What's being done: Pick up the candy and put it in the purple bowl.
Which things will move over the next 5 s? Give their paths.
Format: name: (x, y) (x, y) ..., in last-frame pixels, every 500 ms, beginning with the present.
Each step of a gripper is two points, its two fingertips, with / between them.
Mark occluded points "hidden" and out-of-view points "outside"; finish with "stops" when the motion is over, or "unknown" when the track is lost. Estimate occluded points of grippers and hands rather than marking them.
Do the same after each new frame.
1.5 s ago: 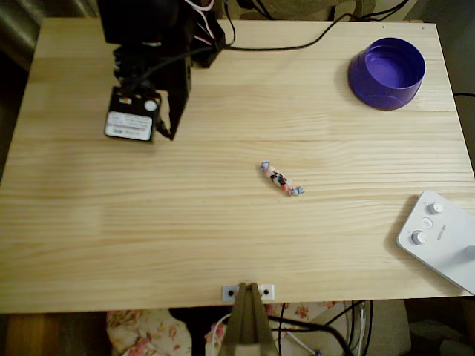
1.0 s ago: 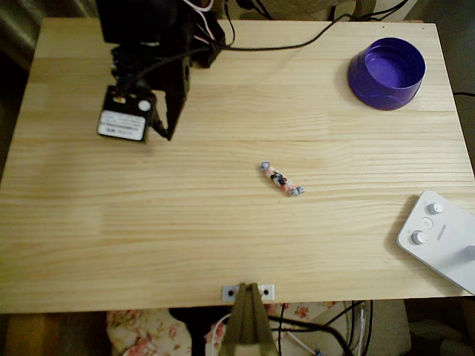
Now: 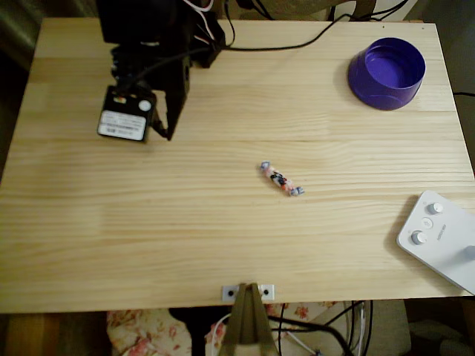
gripper: (169, 139)/(169, 139) (179, 139)/(179, 139) (183, 135)/(183, 135) (195, 127)/(195, 127) (229, 143)/(229, 143) (255, 155)/(255, 155) (291, 160)/(291, 160) (287, 167)/(275, 176) (286, 166)/(270, 178) (285, 171)/(269, 183) (278, 178)/(266, 187)

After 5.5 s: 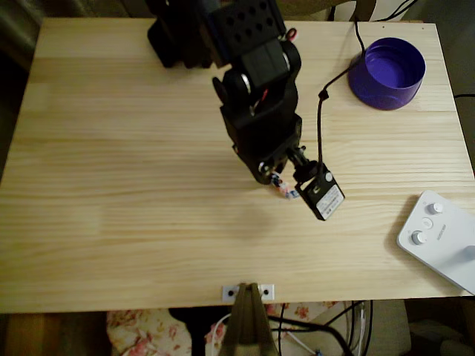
wrapped candy: (278, 182) (293, 137) (334, 54) (379, 3) (409, 6) (424, 19) (412, 55) (389, 67) (385, 67) stops
gripper: (276, 176)/(268, 182) (284, 141)/(275, 147) (324, 52)/(318, 62) outside (418, 9)/(416, 20) (429, 13)/(428, 23) (429, 33)/(427, 44) (424, 38)/(421, 52) (391, 52)/(391, 54) (296, 112)/(296, 112) (174, 157)/(174, 157)

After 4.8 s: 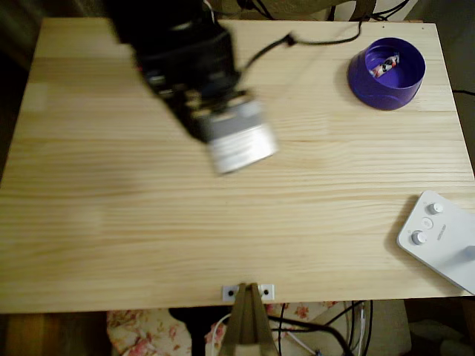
gripper: (210, 147)/(210, 147) (160, 154)/(159, 154) (161, 142)/(161, 142) (165, 141)/(165, 141) (169, 142)/(169, 142) stops

